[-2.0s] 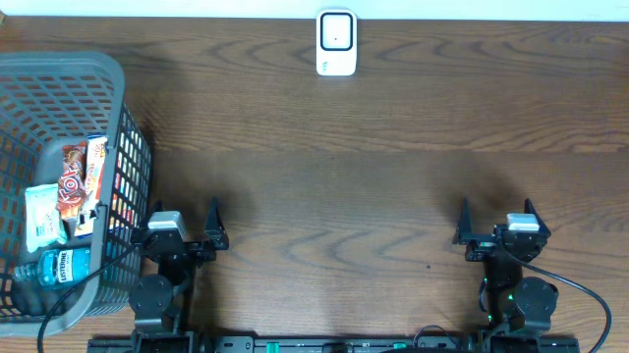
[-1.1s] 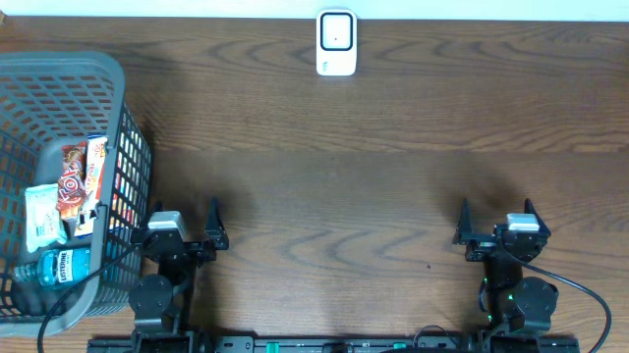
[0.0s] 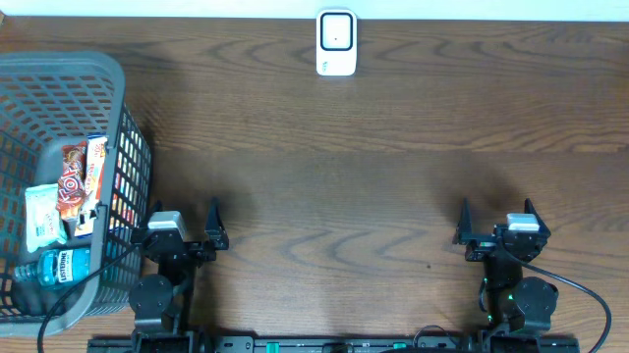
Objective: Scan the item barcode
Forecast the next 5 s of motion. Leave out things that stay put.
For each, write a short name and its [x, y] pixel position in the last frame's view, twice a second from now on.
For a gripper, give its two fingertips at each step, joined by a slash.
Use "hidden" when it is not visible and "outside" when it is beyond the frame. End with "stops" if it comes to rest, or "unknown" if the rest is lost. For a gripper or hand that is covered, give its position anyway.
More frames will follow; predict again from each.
robot's left gripper: [161, 202]/[213, 200] [161, 202]/[213, 200] [161, 202]/[213, 200] [161, 202]/[213, 200] [163, 202]/[214, 200] [161, 198]/[213, 196] [167, 186]/[220, 189] [159, 182]/[216, 186] [151, 168]/[210, 171] [146, 161]/[206, 163] [118, 172]/[185, 169]

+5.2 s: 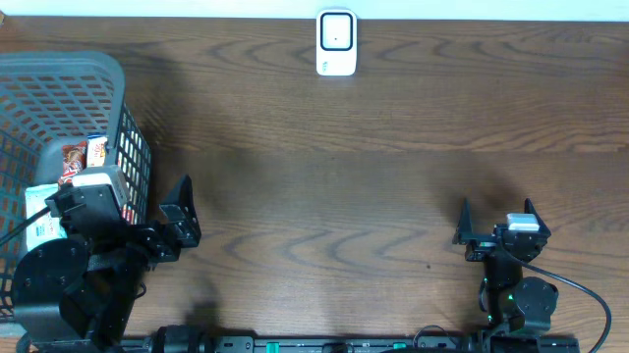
red Top candy bar: [72, 176] hidden hidden hidden [72, 176] [72, 176] [72, 176] [71, 175] hidden hidden [171, 100]
robot's left gripper: [120, 181]/[186, 176] [124, 176]/[185, 164] [60, 158]/[127, 126] outside/[27, 140] outside/[22, 168] [38, 221]/[63, 174] [58, 215]/[78, 170] [76, 204]/[85, 178] [67, 176]/[67, 174] [30, 135]/[30, 133] [199, 123]/[201, 123]

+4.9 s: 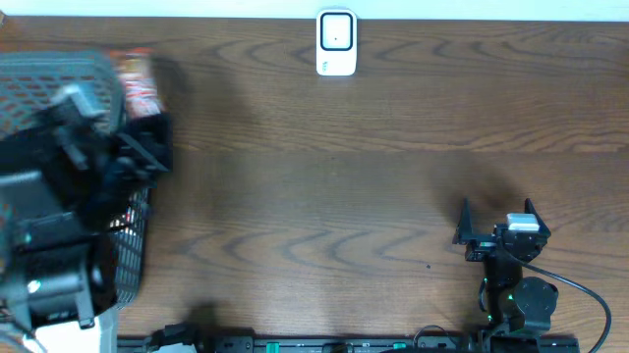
red Top candy bar: [142, 96] [254, 119] [303, 144] [321, 157] [331, 165] [339, 173] [341, 176] stops
robot's left gripper: [168, 117]/[170, 116] [275, 141]/[276, 141] [315, 165]/[316, 165] [326, 172]/[327, 172] [330, 184]/[331, 184] [328, 191]/[329, 191] [327, 197]/[329, 197] [326, 194]/[359, 187] [309, 200]/[351, 195] [283, 164]/[331, 165] [243, 148]/[298, 149]

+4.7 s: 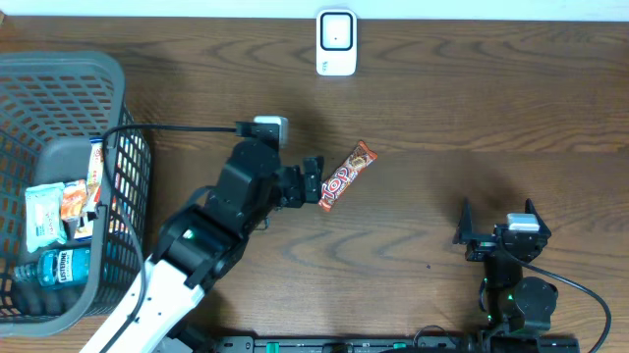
robot's left gripper: [269, 154]/[320, 158] [207, 127]/[265, 121] [105, 92]/[171, 67] [3, 127]/[62, 79] [11, 165]/[60, 119] [22, 195]/[61, 148] [70, 218]/[103, 176] [92, 224]/[118, 190] [102, 208]/[103, 206] [28, 159]/[28, 157] outside/[22, 128]

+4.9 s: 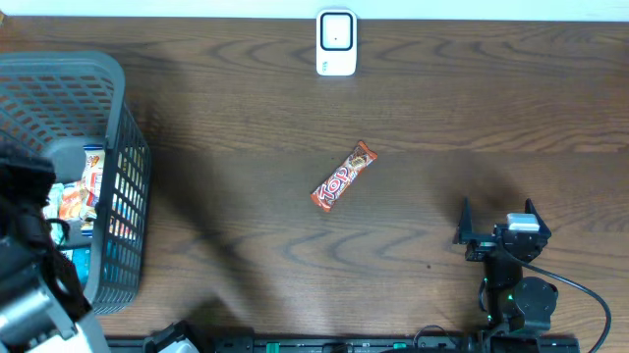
white and yellow snack bag: [106, 194] [105, 195] [101, 193] [82, 178] [39, 147] [32, 146] [38, 127] [97, 104] [233, 95] [337, 136] [364, 168]
small orange packet: [71, 201] hidden hidden hidden hidden [91, 195] [108, 181] [108, 181] hidden [108, 181] [108, 181]
robot's left gripper: outside/[9, 137] [52, 195]/[99, 167] [96, 204]/[118, 192] [86, 179]/[89, 177] [13, 152]/[16, 149] outside outside [61, 89]/[63, 87] [243, 91]/[245, 91] [333, 138]/[336, 138] [362, 169]/[363, 170]

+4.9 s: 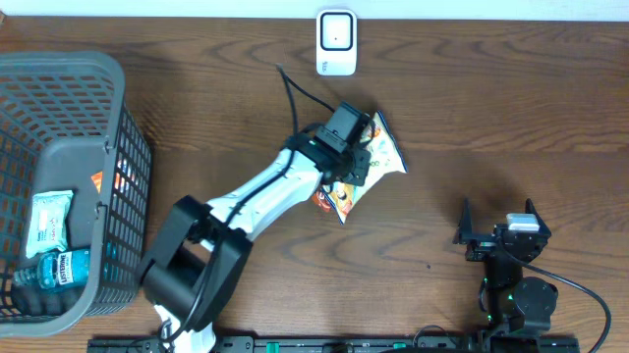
white and yellow snack bag: [362, 167] [373, 172] [383, 175] [385, 173] [379, 176] stops
robot's left gripper: [357, 164]/[359, 165] [369, 175]/[371, 176] [380, 172]/[382, 173] [363, 168]/[397, 179] [326, 134]/[375, 145] [188, 102]/[250, 92] [112, 110]/[175, 86] [40, 129]/[98, 89] outside/[11, 105] outside outside

